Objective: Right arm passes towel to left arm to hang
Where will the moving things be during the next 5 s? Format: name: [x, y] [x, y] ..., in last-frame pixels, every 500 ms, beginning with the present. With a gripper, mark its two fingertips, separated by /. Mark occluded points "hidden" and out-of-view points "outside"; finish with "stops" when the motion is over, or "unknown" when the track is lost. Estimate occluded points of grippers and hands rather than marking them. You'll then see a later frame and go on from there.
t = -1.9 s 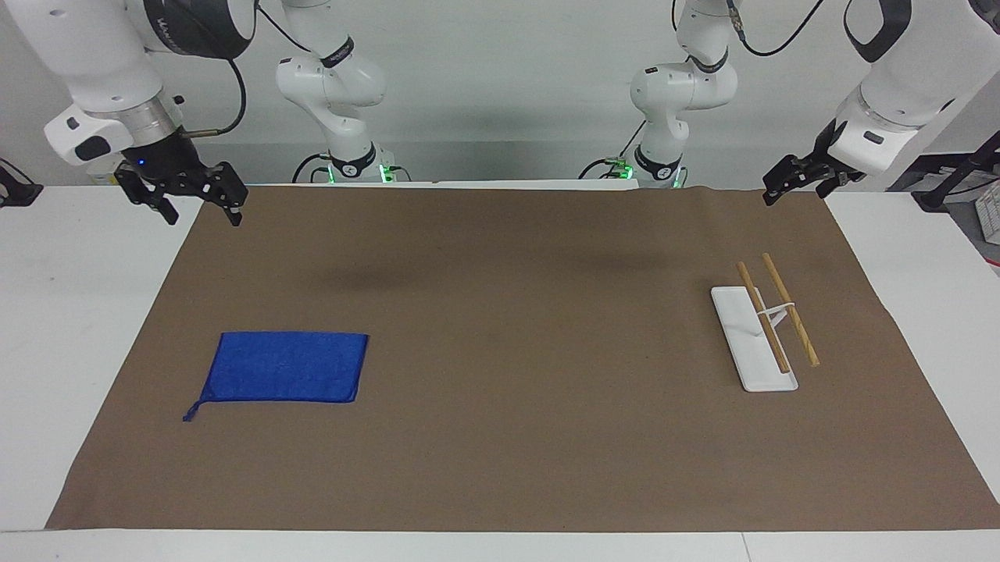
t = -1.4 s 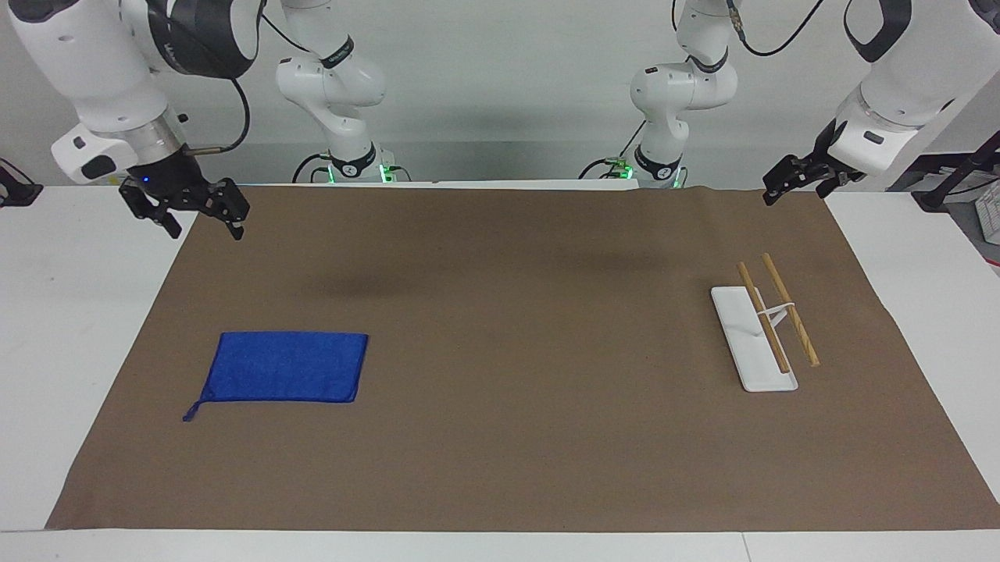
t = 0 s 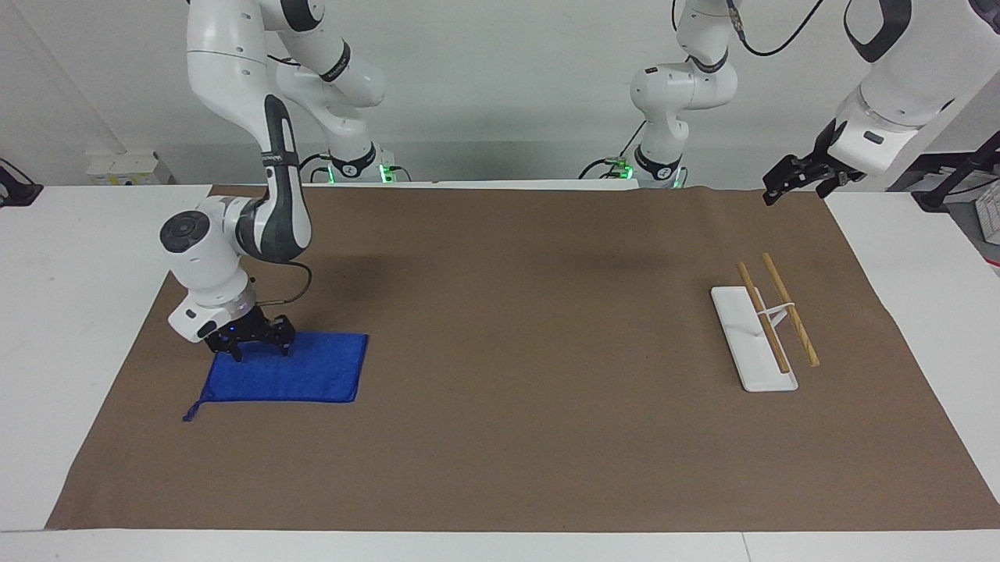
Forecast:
blue towel: [286, 367] [286, 367] [289, 365] [329, 355] [399, 329] [521, 294] [604, 261] [634, 246] stops
robot's left gripper: [771, 200]/[820, 193] [771, 200]/[820, 193] [771, 200]/[820, 193] [771, 200]/[820, 193] [768, 206]/[814, 193] [735, 248]/[741, 217] [694, 267]/[683, 231] [685, 268]/[673, 232] [667, 266]/[661, 247] [664, 258]/[664, 257] [665, 258]/[664, 257]
robot's right gripper: [239, 358]/[283, 353] [247, 357]/[286, 352] [264, 356]/[274, 354] [304, 332]/[309, 332] [394, 298]/[399, 300] [521, 264]/[525, 267] [611, 230]/[613, 233] [625, 223]/[628, 225] stops

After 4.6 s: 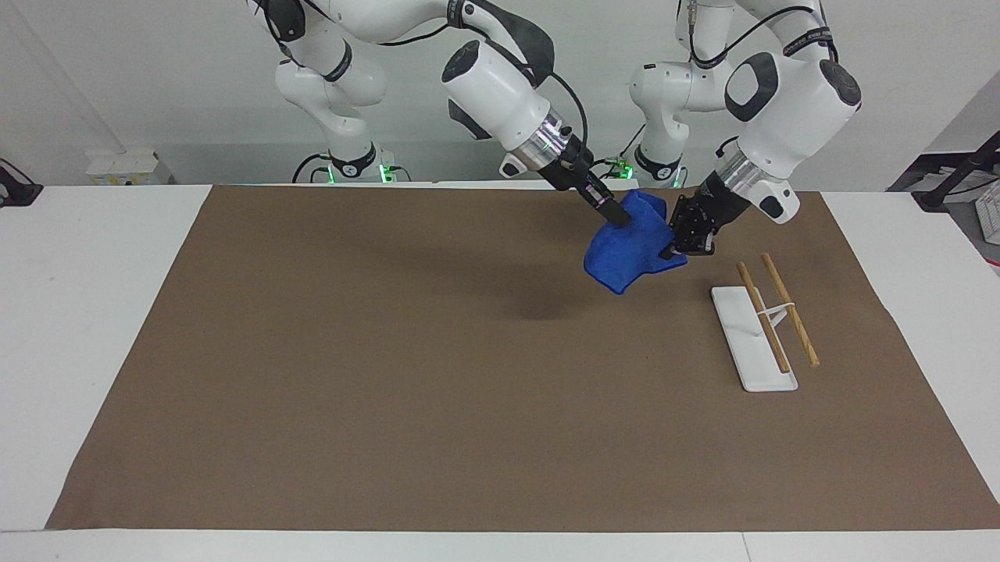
blue towel: [633, 245] [633, 248] [651, 270] [674, 292] [731, 301] [771, 307] [776, 306] [785, 307] [791, 308] stops
robot's left gripper: [664, 258]/[664, 257] [665, 259]/[664, 257] [675, 268]/[674, 267] [709, 279]/[708, 278] [759, 287]/[759, 286] [800, 292]/[800, 291] [808, 293]/[808, 292] [829, 291]/[830, 290] [845, 295]/[846, 294] [856, 299]/[857, 299] [862, 298]/[864, 298]
robot's right gripper: [625, 223]/[628, 225] [625, 222]/[629, 226] [606, 216]/[629, 229] [498, 278]/[539, 276] [325, 285]/[370, 280] [212, 269]/[265, 272] [190, 242]/[245, 246] [199, 241]/[252, 244] stops

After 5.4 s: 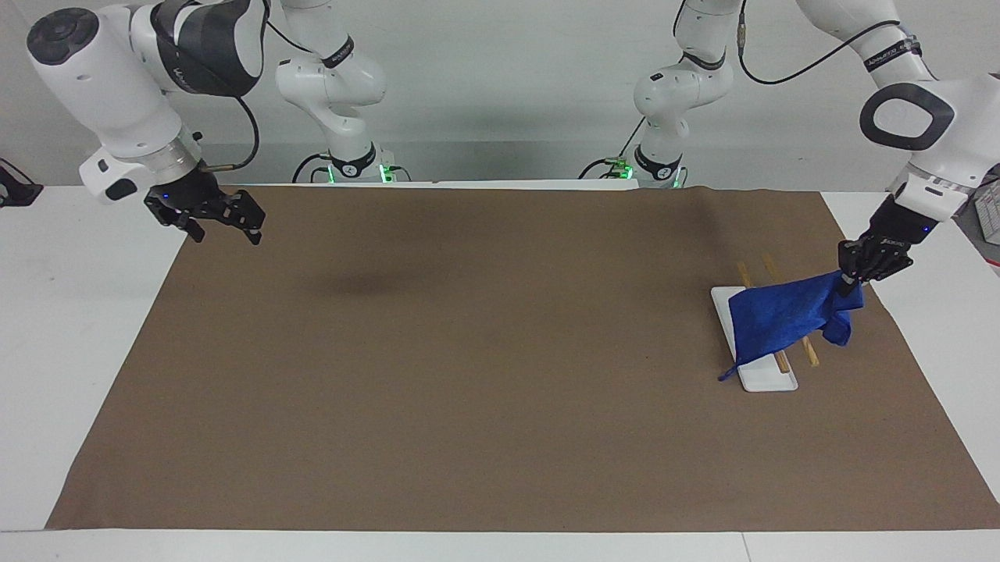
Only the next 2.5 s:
blue towel: [791, 315] [782, 316] [767, 322] stops
robot's left gripper: [846, 294]/[848, 294] [833, 290]/[837, 290] [844, 285]/[874, 286] [840, 257]/[883, 254] [786, 207]/[832, 203] [771, 212]/[818, 207]

